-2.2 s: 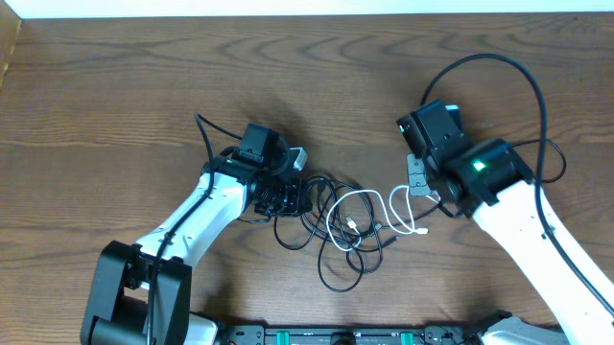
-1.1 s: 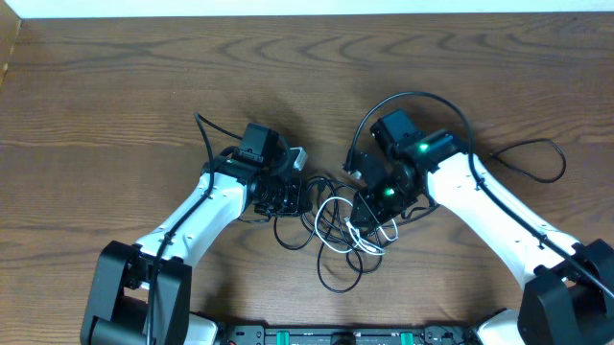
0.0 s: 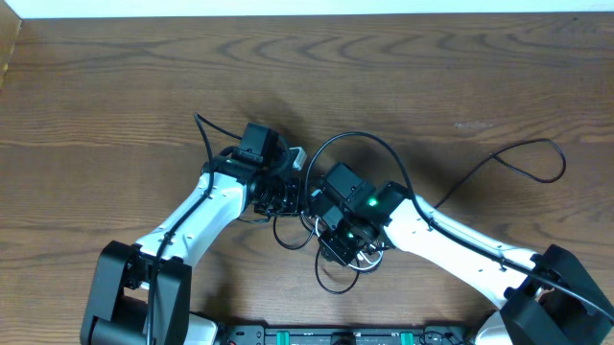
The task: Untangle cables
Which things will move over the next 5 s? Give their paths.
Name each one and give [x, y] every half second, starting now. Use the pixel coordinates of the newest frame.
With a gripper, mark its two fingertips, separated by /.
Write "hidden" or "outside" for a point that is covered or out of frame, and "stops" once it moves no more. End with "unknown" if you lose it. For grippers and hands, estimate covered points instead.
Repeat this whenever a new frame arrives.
white cable: [349, 243] [347, 245] [345, 245] [342, 245] [345, 246] [344, 217] [398, 167] [496, 125] [568, 124] [586, 156] [589, 161]
short black cable: [324, 229] [323, 229] [320, 228] [313, 224] [316, 226] [307, 216] [301, 216] stops
left gripper: [306, 199]/[304, 207] [305, 199]/[303, 207] [302, 198]/[300, 206] [293, 196]/[291, 204] [296, 197]/[295, 205] [292, 195]/[290, 203] [286, 194]/[284, 201] stops
right gripper: [322, 247]/[334, 258] [319, 249]/[332, 261] [318, 249]/[330, 261] [316, 247]/[328, 259] [319, 245]/[327, 253] [323, 215]/[330, 222] [389, 171]/[393, 178] [491, 125]/[495, 131] [570, 107]/[575, 111] [591, 134]/[596, 138] [595, 131]/[609, 141]

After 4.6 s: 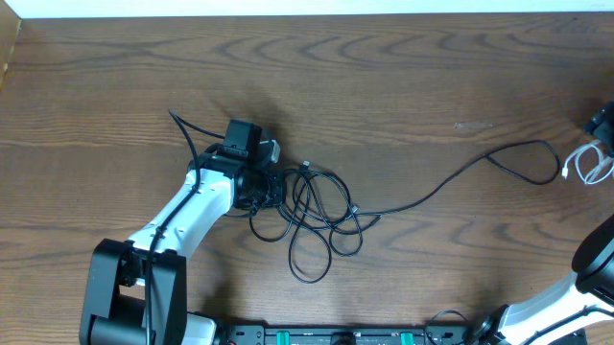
long black cable: [399, 194] [399, 194] [399, 194] [399, 194] [399, 194] [398, 193] [385, 189] [367, 184] [365, 185] [364, 184] [373, 177]
short black cable: [299, 218] [299, 218] [299, 218] [299, 218] [299, 218] [297, 219] [278, 219] [253, 216] [250, 215] [252, 209] [274, 186]
left gripper: [282, 193]/[280, 200] [282, 193]/[280, 200] [282, 193]/[280, 200] [282, 193]/[280, 200] [282, 193]/[280, 200] [281, 193]/[279, 200] [261, 192]/[259, 200] [236, 190]/[234, 200] stops
right gripper: [595, 140]/[601, 144] [595, 128]/[611, 140] [528, 128]/[550, 147] [429, 145]/[456, 158] [360, 177]/[387, 183] [331, 199]/[354, 200] [350, 185]/[371, 186] [354, 170]/[373, 174] [316, 184]/[330, 191] [286, 190]/[296, 199] [290, 164]/[296, 171]

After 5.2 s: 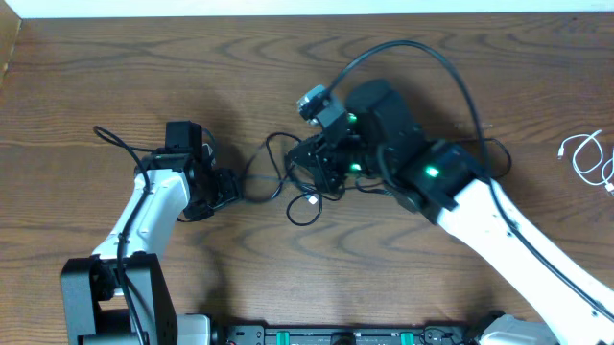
long black cable: [376, 173] [376, 158] [384, 113] [434, 107] [441, 113] [435, 119] [429, 125] [430, 124] [439, 114] [462, 102] [495, 100]
short black cable: [283, 176] [301, 173] [318, 169] [341, 165] [348, 165] [351, 167] [353, 169] [353, 168] [352, 164] [356, 161] [366, 163]
left gripper: [239, 192]/[238, 199] [239, 192]/[238, 199] [239, 192]/[238, 199] [239, 192]/[238, 199] [270, 185]/[270, 192] [310, 176]/[311, 183] [340, 169]/[342, 177] [330, 170]/[332, 178] [300, 169]/[302, 178] [267, 165]/[271, 173] [275, 162]/[280, 170]
right gripper: [292, 154]/[296, 160] [317, 114]/[322, 120] [383, 36]/[390, 37] [496, 22]/[504, 22] [511, 29]/[519, 29] [499, 38]/[507, 38] [488, 45]/[496, 45] [490, 47]/[497, 47] [515, 38]/[523, 38] outside outside

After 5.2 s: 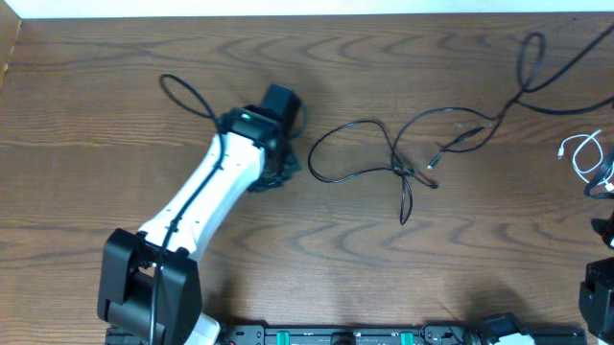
long black cable: [508, 103] [504, 116] [504, 122] [502, 127] [500, 128] [502, 132] [500, 134] [498, 140] [500, 146] [496, 165] [490, 175]
short black cable: [371, 166] [371, 168] [371, 169] [371, 168] [371, 168] [371, 168] [369, 170] [345, 178] [303, 184] [289, 188] [287, 190]
left gripper: [290, 161]/[295, 170] [330, 142]/[342, 160] [362, 155]/[379, 177] [368, 166]/[379, 183] [346, 175]/[351, 181] [324, 169]/[329, 175] [341, 169]/[347, 176] [309, 166]/[314, 173] [253, 167]/[258, 173] [230, 170]/[235, 176] [229, 171]/[234, 177]
right gripper: outside outside outside outside outside outside outside outside outside [591, 121]/[596, 126] [543, 122]/[548, 126]

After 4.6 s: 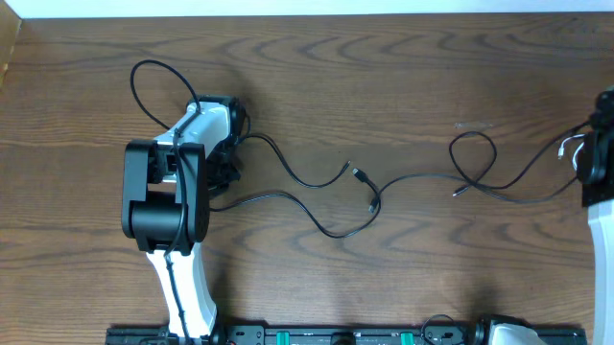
long black cable: [494, 171] [489, 176] [489, 190] [475, 197] [474, 201] [473, 201] [474, 200] [474, 200] [483, 190] [520, 152] [552, 144]
left gripper: [230, 171]/[235, 177] [228, 171]/[233, 177] [230, 170]/[240, 173] [230, 156]/[246, 160] stops
right gripper: [591, 121]/[596, 126] [531, 123]/[536, 127] [497, 172]/[505, 175] [459, 177]/[505, 190] [478, 168]/[523, 180] [485, 160]/[495, 165] [486, 163]/[494, 168] [486, 166]/[494, 171] [500, 148]/[507, 152] [556, 63]/[564, 67] outside

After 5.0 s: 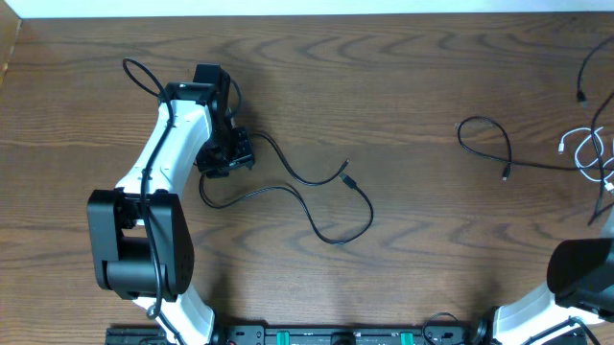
long black cable: [552, 144] [535, 161] [510, 169] [510, 163] [512, 153] [525, 140] [532, 149] [533, 159] [535, 159] stops
left gripper: [230, 158]/[248, 162] [230, 158]/[248, 162] [230, 158]/[248, 162] [230, 158]/[248, 162] [230, 158]/[248, 162] [231, 158]/[248, 162] [235, 159]/[252, 163] [234, 154]/[252, 158] [231, 140]/[248, 145] [219, 153]/[236, 159] [215, 172]/[225, 190]
right gripper: outside [587, 113]/[594, 116] [531, 148]/[538, 151] [517, 155]/[527, 161] [509, 162]/[519, 169] [522, 140]/[531, 147] [531, 131]/[554, 147] [487, 138]/[520, 154] [410, 140]/[447, 149] [342, 165]/[351, 182] [285, 161]/[297, 181]

